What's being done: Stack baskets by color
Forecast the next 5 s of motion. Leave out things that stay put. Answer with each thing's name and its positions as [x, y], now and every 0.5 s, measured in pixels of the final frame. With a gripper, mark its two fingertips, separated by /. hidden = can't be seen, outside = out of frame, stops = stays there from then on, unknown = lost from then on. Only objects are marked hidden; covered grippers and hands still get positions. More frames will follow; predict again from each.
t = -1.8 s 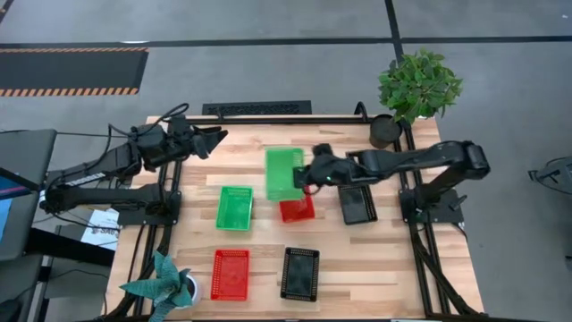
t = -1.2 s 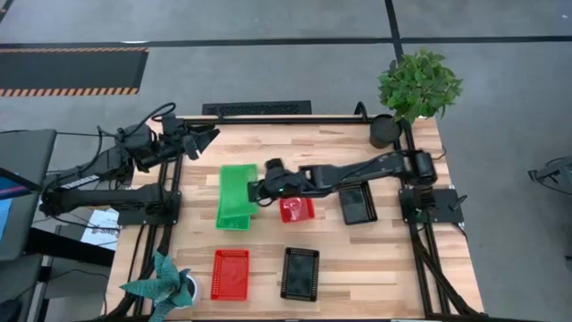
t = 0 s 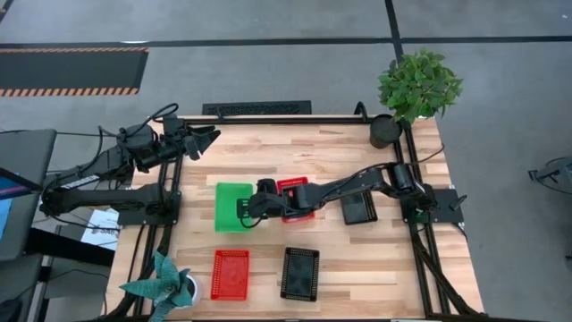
robot's left gripper: [215, 127]/[220, 131] [215, 127]/[220, 131] [214, 126]/[219, 130] [214, 125]/[219, 130] [213, 124]/[218, 128] [212, 124]/[218, 127] [213, 124]/[218, 127] [213, 124]/[218, 128] [213, 124]/[218, 127] [212, 130]/[220, 134] [224, 147]/[221, 156]
robot's right gripper: [245, 208]/[246, 208] [248, 209]/[249, 209] [248, 208]/[249, 208] [248, 207]/[248, 207] [248, 207]/[248, 207] [248, 208]/[248, 208] [244, 210]/[245, 210] [245, 210]/[247, 210] [244, 210]/[250, 210] [251, 203]/[257, 202] [256, 211]/[262, 208]

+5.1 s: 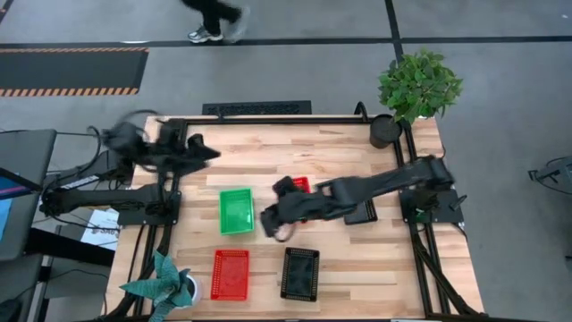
black plastic basket: [300, 274] [300, 274] [300, 274] [300, 274] [300, 274] [300, 274] [300, 274] [302, 274] [307, 272] [330, 232] [348, 199]
robot's left gripper: [218, 154]/[206, 163] [170, 117]/[143, 127] [198, 135]/[188, 145] [221, 184]/[223, 196] [244, 214]/[246, 231] [241, 236]/[243, 254] [247, 239]/[250, 257] [248, 235]/[252, 253] [248, 234]/[251, 252] [238, 208]/[239, 225] [178, 104]/[169, 119]
robot's right gripper: [259, 213]/[265, 209] [368, 168]/[369, 160] [400, 179]/[399, 170] [370, 228]/[373, 221] [337, 256]/[344, 254] [310, 269]/[322, 265] [312, 272]/[326, 269] [315, 274]/[322, 272] [316, 269]/[316, 269] [353, 206]/[353, 206] [361, 189]/[361, 189]

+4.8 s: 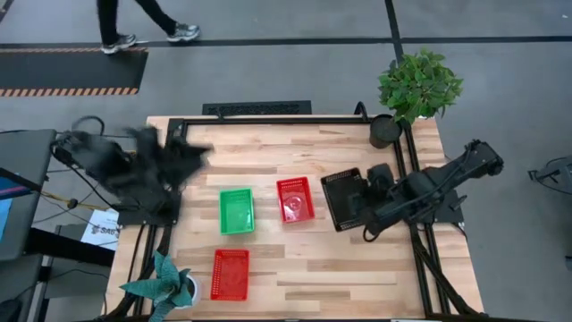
black plastic basket: [348, 199] [348, 198] [348, 196] [353, 192] [365, 195] [372, 196] [373, 197] [373, 192] [363, 195] [357, 197] [357, 199]
robot's left gripper: [213, 147]/[208, 161] [123, 74]/[120, 99] [193, 107]/[194, 122] [193, 124]/[189, 134] [183, 110]/[182, 118] [194, 126]/[195, 134] [205, 138]/[209, 147] [208, 141]/[212, 151] [210, 146]/[213, 155] stops
robot's right gripper: [360, 192]/[361, 192] [355, 190]/[356, 190] [363, 193]/[363, 193] [364, 182]/[365, 182] [379, 193]/[380, 193] [387, 192]/[388, 192] [385, 194]/[386, 193] [384, 187]/[385, 187] [373, 191]/[373, 191] [368, 194]/[369, 194] [368, 195]/[371, 194]

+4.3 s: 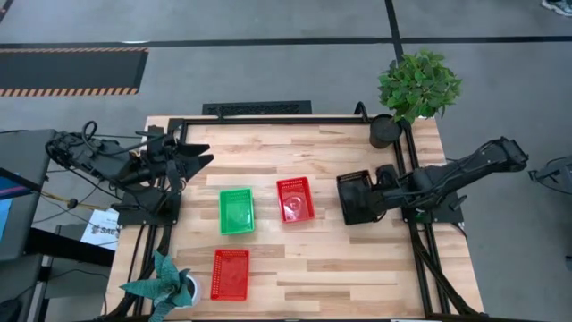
red plastic basket: [230, 275] [230, 275] [230, 275] [230, 275] [230, 275] [230, 275] [230, 275] [230, 275] [235, 275] [241, 277] [258, 253]
robot's left gripper: [210, 147]/[214, 156] [209, 148]/[214, 158] [210, 152]/[214, 161] [209, 150]/[211, 160] [208, 150]/[212, 160] [213, 202]/[220, 212] [212, 240]/[225, 251] [207, 258]/[221, 269] [214, 265]/[222, 271] [224, 267]/[224, 267] [253, 242]/[253, 242]
robot's right gripper: [368, 193]/[370, 193] [366, 195]/[368, 195] [367, 196]/[374, 195] [365, 189]/[373, 188] [369, 194]/[374, 193] [337, 215]/[339, 215] [338, 236]/[340, 235] [339, 236]/[341, 235] [338, 237]/[340, 235] [336, 239]/[338, 238] [335, 240]/[336, 239]

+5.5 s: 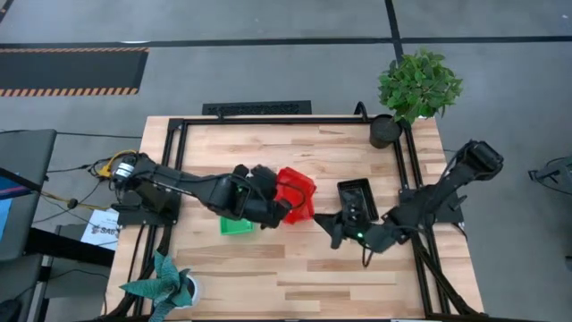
red plastic basket: [290, 192] [287, 185] [285, 177] [282, 170] [282, 168] [299, 191] [298, 199] [296, 198] [294, 198] [300, 201] [305, 206]
robot's left gripper: [276, 183]/[276, 183] [270, 164]/[270, 164] [268, 160]/[268, 160] [267, 165]/[268, 166] [261, 172]/[271, 185] [244, 171]/[254, 184] [233, 160]/[241, 172] [217, 146]/[221, 159] [210, 140]/[214, 153] stops
robot's right gripper: [314, 217]/[315, 215] [294, 188]/[300, 183] [292, 176]/[296, 173] [294, 178]/[294, 178] [298, 179]/[298, 179] [314, 188]/[314, 188] [311, 193]/[311, 193] [309, 190]/[309, 190] [308, 191]/[308, 191] [311, 193]/[311, 193] [313, 194]/[313, 194]

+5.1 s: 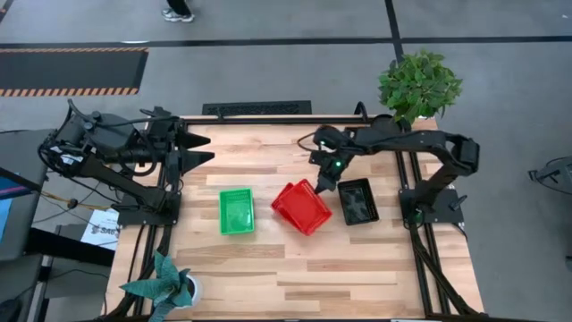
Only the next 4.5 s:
red plastic basket: [306, 207] [307, 210] [312, 210] [309, 202] [297, 193] [292, 198] stops
red plastic basket: [299, 208] [304, 211] [311, 211] [309, 203] [297, 195] [292, 199] stops
robot's left gripper: [210, 141]/[214, 154] [210, 141]/[214, 155] [209, 141]/[214, 154] [209, 140]/[214, 154] [208, 140]/[213, 153] [205, 131]/[213, 143] [208, 139]/[215, 153] [217, 174]/[212, 194] [209, 195]/[199, 212] [219, 210]/[210, 224]
robot's right gripper: [314, 194]/[314, 194] [310, 195]/[310, 195] [315, 196]/[316, 195] [310, 188]/[310, 187] [303, 181]/[304, 180] [302, 186]/[305, 185] [312, 171]/[318, 167] [376, 184]/[373, 173] [371, 207]/[367, 198] [369, 211]/[365, 199]

